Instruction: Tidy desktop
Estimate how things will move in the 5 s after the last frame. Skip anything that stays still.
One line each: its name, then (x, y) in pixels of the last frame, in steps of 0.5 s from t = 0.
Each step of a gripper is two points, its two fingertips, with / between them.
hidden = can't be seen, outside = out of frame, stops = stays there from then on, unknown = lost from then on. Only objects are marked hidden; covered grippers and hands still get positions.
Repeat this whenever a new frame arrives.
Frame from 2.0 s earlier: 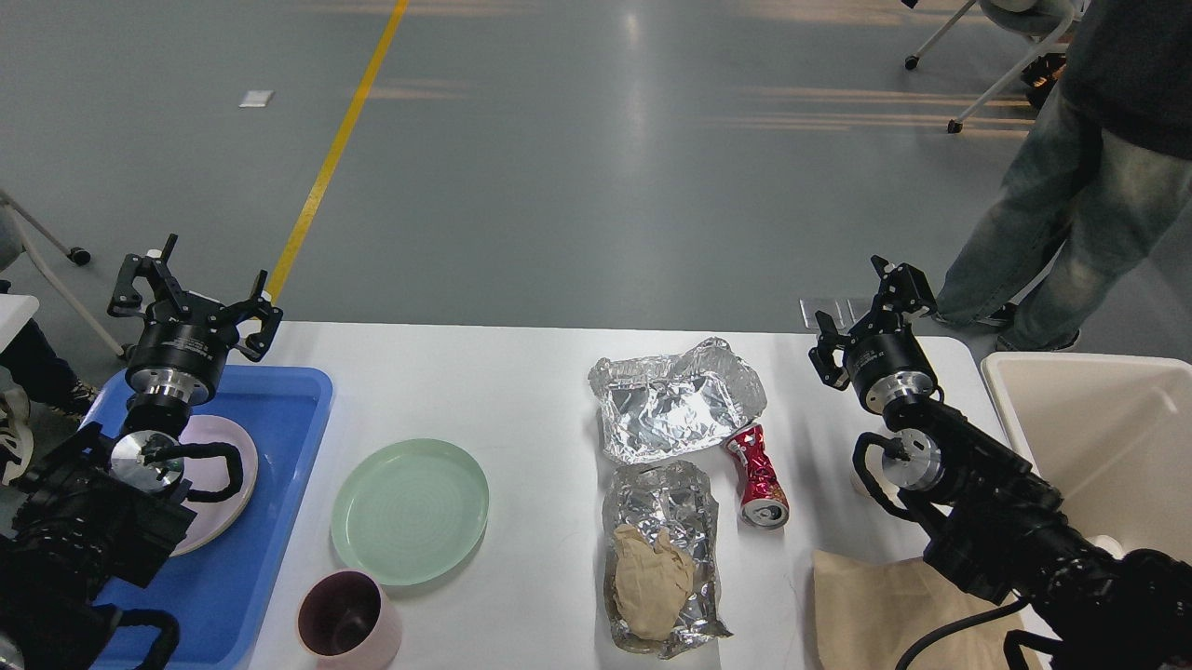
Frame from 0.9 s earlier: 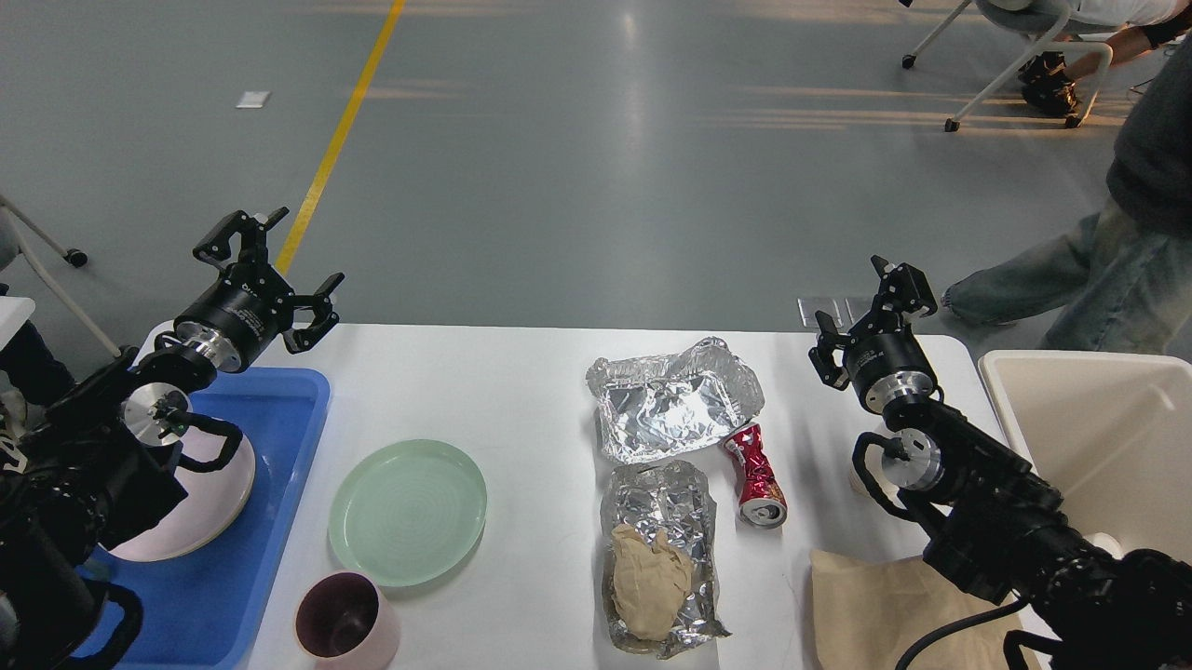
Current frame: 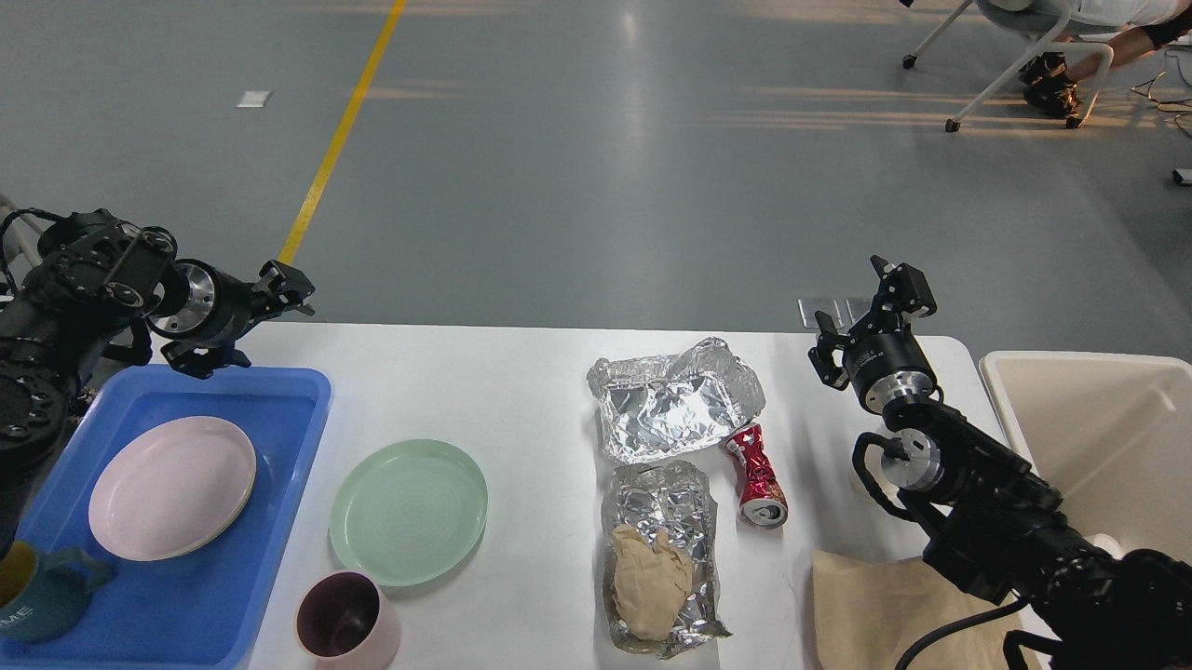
pink mug: (348, 624) (348, 624) (348, 624) (348, 624) (348, 624) (348, 625) (348, 629) (348, 632) (316, 597) (237, 559) (181, 554)
robot's left gripper: (277, 323)/(208, 358) (287, 397)/(202, 403) (266, 472)/(174, 469) (274, 578)/(181, 566) (324, 608)/(237, 597) (323, 617)/(251, 608) (317, 622)/(283, 619) (305, 631)/(305, 631) (327, 560)/(327, 560) (214, 542)/(214, 542) (122, 566)/(122, 566)

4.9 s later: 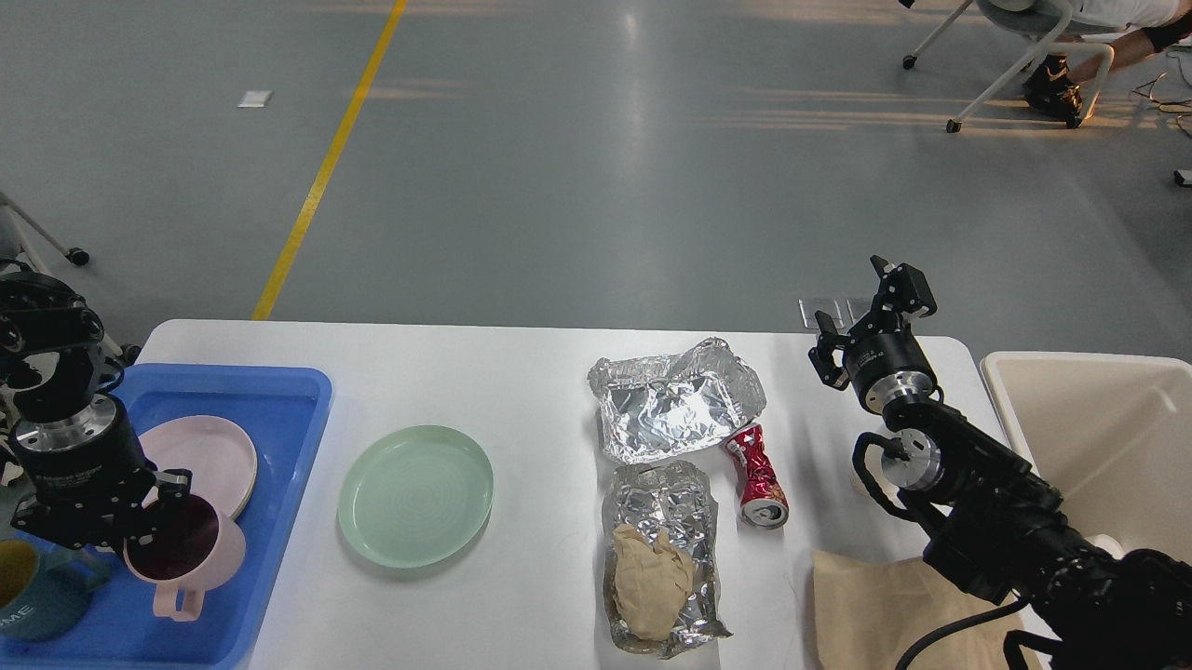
pink mug: (186, 549) (163, 573) (162, 589) (160, 602) stops
robot's left gripper: (130, 557)/(130, 557) (103, 580)/(103, 580) (114, 599)/(113, 599) (159, 600)/(89, 619) (156, 569)/(57, 591) (213, 456)/(120, 462) (275, 400)/(187, 394) (365, 431)/(290, 431) (390, 491)/(318, 494) (374, 509)/(308, 512) (357, 514)/(327, 516)

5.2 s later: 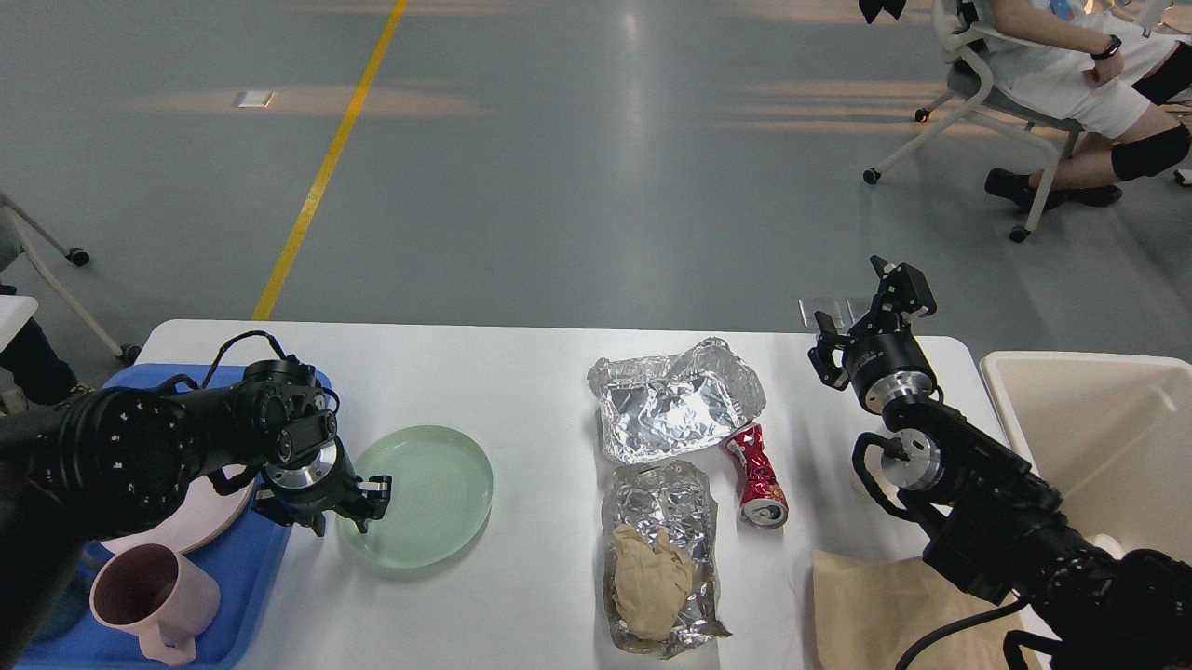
green plate: (415, 497) (419, 538) (403, 483) (360, 407) (219, 399) (178, 449) (153, 469) (168, 482) stops
robot's left gripper: (349, 523)/(332, 524) (340, 539)/(340, 539) (321, 478)/(321, 478) (295, 397)/(295, 397) (118, 404)/(118, 404) (82, 460)/(82, 460) (44, 480)/(44, 480) (57, 464)/(19, 481) (83, 386)/(4, 432) (218, 304)/(182, 362) (250, 238)/(267, 306)

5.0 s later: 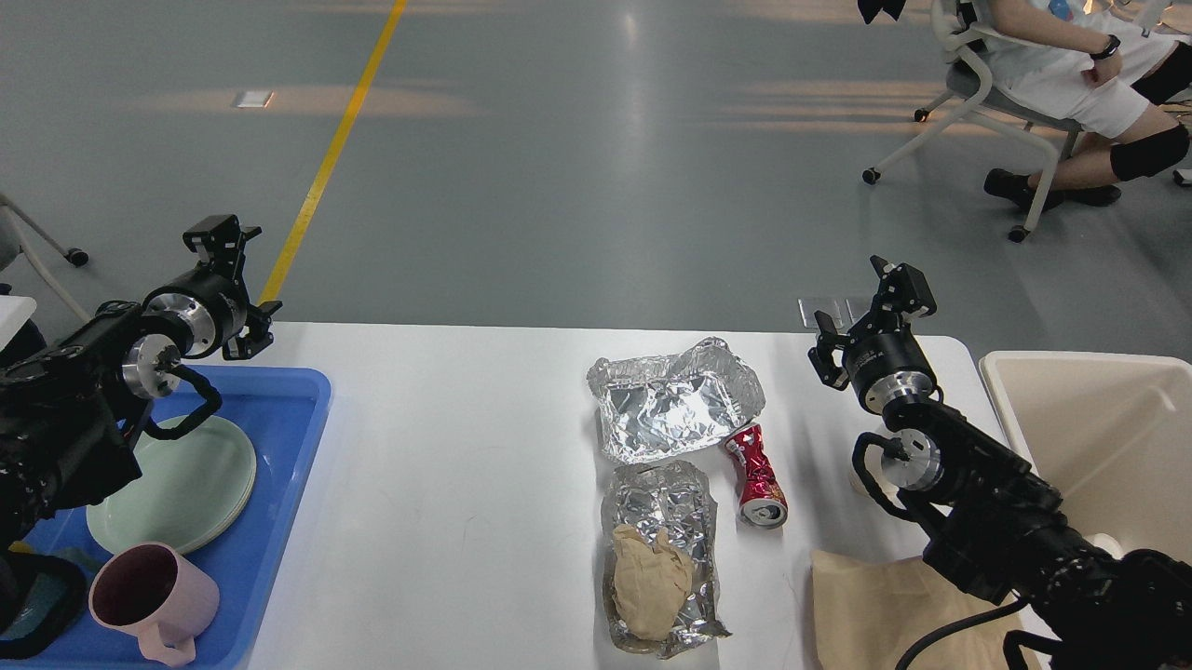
robot's left gripper: (250, 238)/(267, 305) (215, 174)/(273, 232) (247, 165)/(308, 221) (278, 220)/(333, 273) (256, 226)/(319, 271) (263, 236)/(328, 277) (227, 232)/(300, 265) stops
robot's right gripper: (873, 253)/(822, 304) (873, 253)/(823, 304) (873, 252)/(822, 304) (873, 253)/(823, 304) (873, 253)/(823, 304) (873, 253)/(822, 304) (873, 253)/(822, 304) (873, 253)/(823, 304) (873, 253)/(823, 304) (876, 250)/(826, 301) (918, 231)/(866, 283)

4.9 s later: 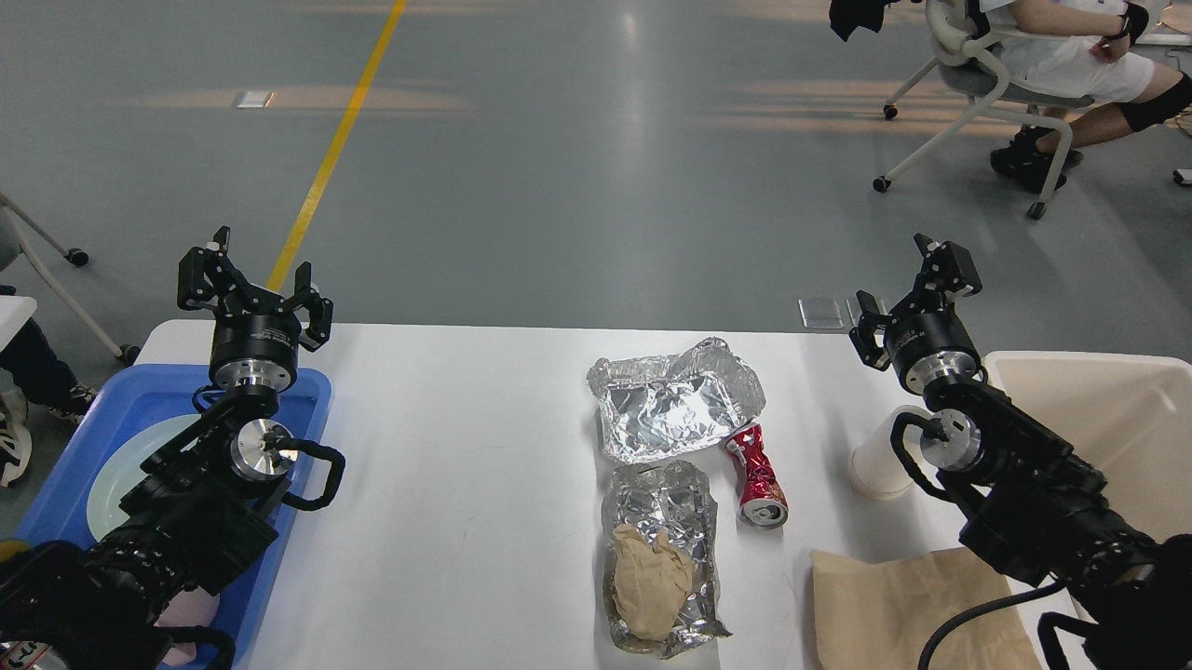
white paper cup: (892, 454) (892, 454) (892, 454) (892, 454) (892, 454) (892, 454) (892, 454) (892, 454) (894, 456) (898, 459) (926, 346)
robot's right gripper: (915, 232)/(863, 285) (918, 240)/(867, 292) (962, 219)/(908, 273) (836, 188)/(826, 254) (819, 276)/(876, 314) (796, 317)/(872, 325) (857, 385)/(941, 386) (876, 424)/(954, 435) (881, 426)/(951, 436) (902, 438)/(920, 440) (913, 365)/(913, 365)

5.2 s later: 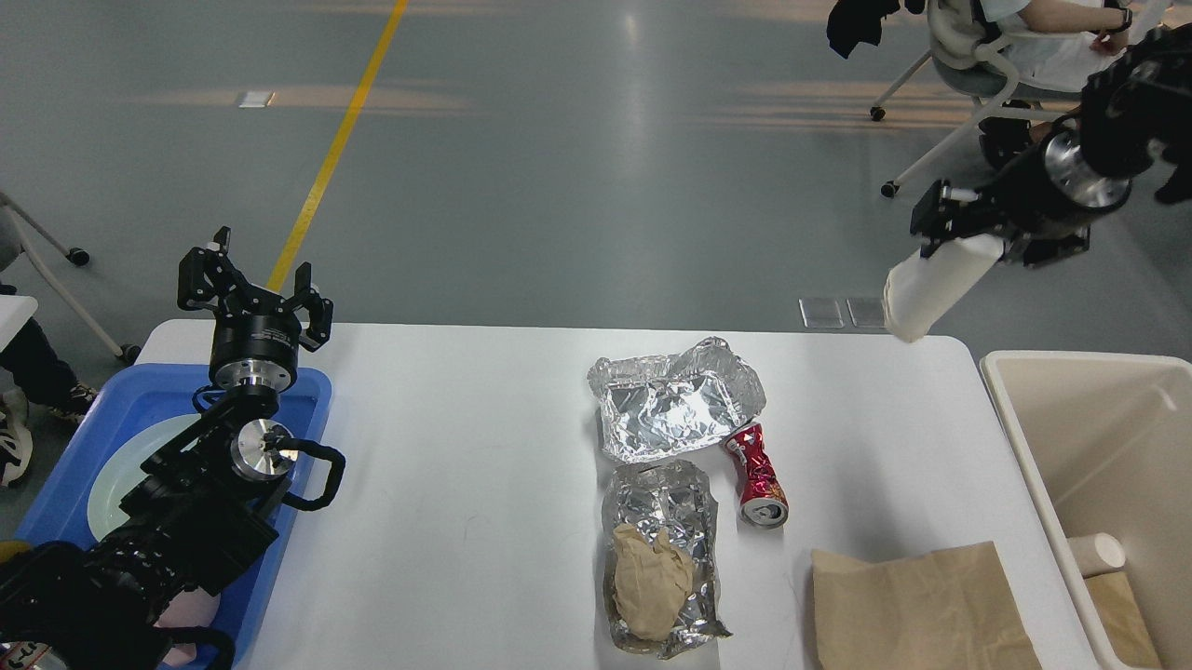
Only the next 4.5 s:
white paper cup: (941, 285) (1083, 272) (1147, 441) hidden hidden hidden hidden hidden hidden hidden
crumpled brown paper: (652, 582) (652, 582) (652, 582) (652, 582) (652, 582) (652, 582) (652, 582) (652, 582) (651, 588) (652, 609)
robot's right gripper: (933, 281)/(933, 282) (1070, 220)/(1078, 224) (1136, 421)/outside (1087, 440)/(1170, 475) (870, 285)/(950, 285) (769, 361)/(854, 339) (699, 522)/(775, 524) (701, 538)/(771, 547) (727, 549)/(728, 550) (700, 566)/(700, 566)

